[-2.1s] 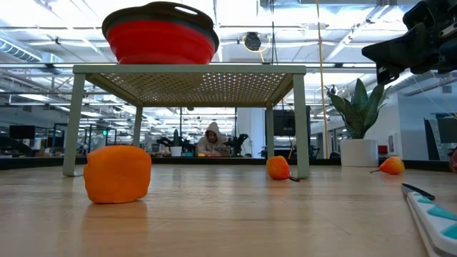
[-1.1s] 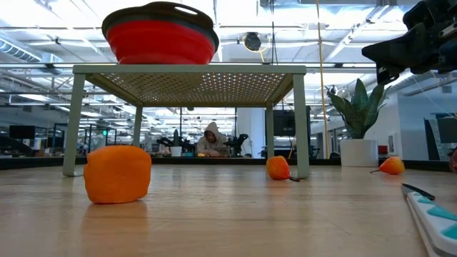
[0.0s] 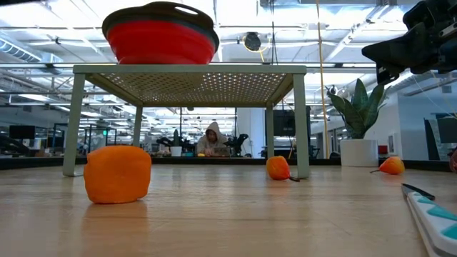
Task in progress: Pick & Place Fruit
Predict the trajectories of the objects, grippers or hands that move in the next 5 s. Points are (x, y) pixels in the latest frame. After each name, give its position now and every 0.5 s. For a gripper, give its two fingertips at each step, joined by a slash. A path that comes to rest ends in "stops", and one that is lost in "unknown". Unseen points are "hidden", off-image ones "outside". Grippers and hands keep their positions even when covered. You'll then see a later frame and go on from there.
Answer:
robot's left gripper: outside outside outside outside outside outside outside (179, 31)/(183, 26) (184, 54)/(188, 48) (181, 62)/(186, 56) (176, 64)/(182, 58)

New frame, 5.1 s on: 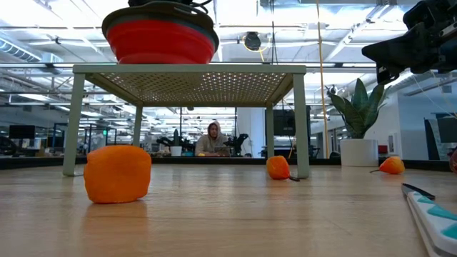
robot's left gripper: (175, 65)/(182, 58) (181, 34)/(190, 21) outside outside outside outside outside (72, 1)/outside (76, 20)/(75, 19) (75, 40)/(74, 39) (81, 56)/(80, 55)
robot's right gripper: (366, 47)/(366, 47) (366, 40)/(366, 40) (366, 34)/(366, 34) (366, 34)/(366, 34) (366, 34)/(366, 34) (357, 41)/(357, 41) (348, 29)/(348, 29) (327, 10)/(327, 10) (326, 20)/(326, 20) (345, 66)/(345, 66) (379, 101)/(379, 101)

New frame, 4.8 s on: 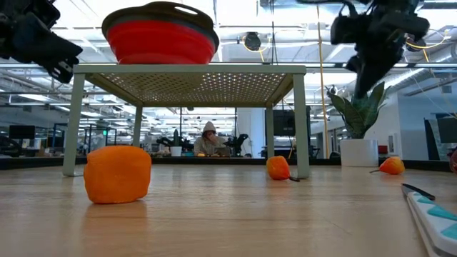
orange-red pear: (391, 166) (391, 166) (391, 166) (391, 166) (390, 166) (389, 166) (387, 165) (368, 143) (331, 85) hidden hidden
robot's left gripper: (79, 49)/(78, 48) (80, 57)/(78, 56) (79, 58)/(78, 57) (79, 60)/(78, 59) (79, 60)/(78, 59) (79, 60)/(78, 59) (79, 60)/(78, 60) (79, 60)/(78, 60) (76, 72)/(74, 70) (74, 78)/(73, 76) (79, 79)/(78, 77)
robot's right gripper: (362, 92)/(362, 92) (383, 102)/(381, 103) (390, 108)/(386, 113) (390, 140)/(387, 141) (400, 160)/(396, 158) (396, 164)/(393, 161) (389, 165)/(389, 164) (372, 154)/(375, 157) (325, 78)/(327, 89) outside outside

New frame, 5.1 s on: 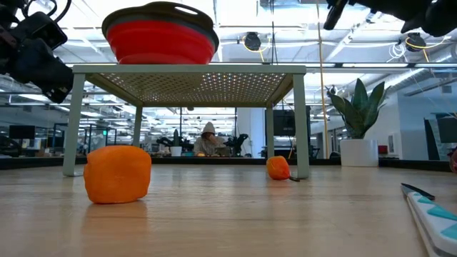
orange-red pear: hidden hidden hidden (298, 5) (299, 27) (302, 38) (298, 25) hidden hidden hidden hidden
robot's left gripper: (82, 80)/(81, 79) (82, 85)/(80, 84) (82, 85)/(81, 84) (82, 85)/(81, 84) (82, 85)/(81, 83) (82, 85)/(81, 83) (83, 83)/(81, 81) (93, 50)/(92, 49) outside outside outside
robot's right gripper: outside outside outside outside (295, 20)/(291, 20) (302, 38)/(296, 41) (295, 14)/(292, 23) outside outside outside outside

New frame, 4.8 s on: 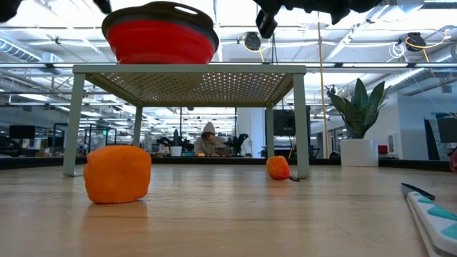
orange-red pear: hidden hidden hidden hidden hidden hidden hidden hidden (238, 0) (222, 1) hidden
robot's left gripper: outside outside outside outside outside outside outside outside outside outside (183, 14)/(183, 14)

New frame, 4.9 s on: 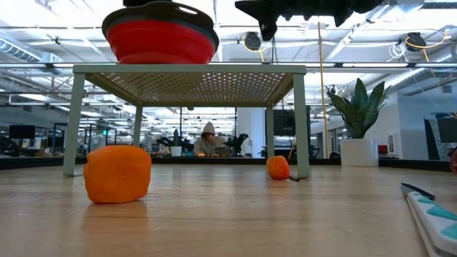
robot's left gripper: (184, 9)/(184, 9) (190, 40)/(190, 40) (186, 49)/(186, 49) (185, 50)/(186, 49) (179, 29)/(181, 23) outside outside (122, 2)/(122, 2) (93, 13)/(93, 12) (86, 23)/(86, 22) (89, 36)/(88, 35)
robot's right gripper: outside outside outside outside outside (298, 9)/(298, 9) (340, 15)/(340, 15) (365, 44)/(365, 44) (375, 53)/(375, 53) (383, 55)/(380, 59) (415, 54)/(401, 70)

